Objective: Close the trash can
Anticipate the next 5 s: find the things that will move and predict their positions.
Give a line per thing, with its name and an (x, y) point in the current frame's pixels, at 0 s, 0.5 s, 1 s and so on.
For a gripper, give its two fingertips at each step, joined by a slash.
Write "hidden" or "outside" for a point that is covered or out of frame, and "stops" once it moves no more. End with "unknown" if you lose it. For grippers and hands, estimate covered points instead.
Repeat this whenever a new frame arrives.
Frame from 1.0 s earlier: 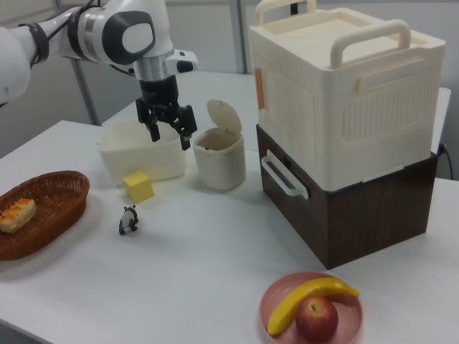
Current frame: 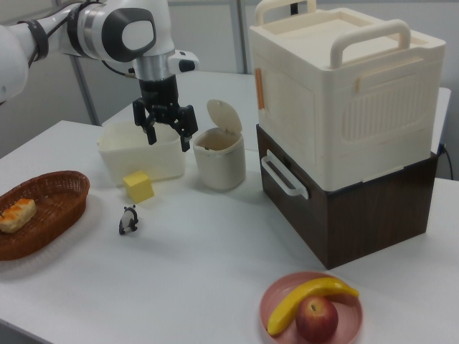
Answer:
gripper: (188, 150)/(157, 145) (188, 151)/(162, 147) (186, 140)/(183, 139) (211, 112)/(209, 111) (222, 91)/(221, 90) (224, 84)/(222, 83) (227, 102)/(225, 102) (226, 120)/(225, 120) (222, 142)/(220, 141) (219, 143)/(218, 142) (215, 143)/(213, 143)

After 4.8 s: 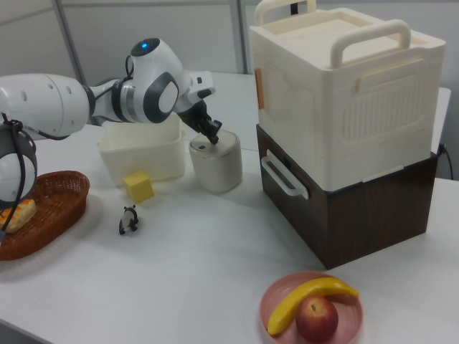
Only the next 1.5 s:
gripper: (218, 142)/(217, 141) (196, 144)/(190, 142) (179, 145)/(151, 138) (185, 139)/(156, 130)

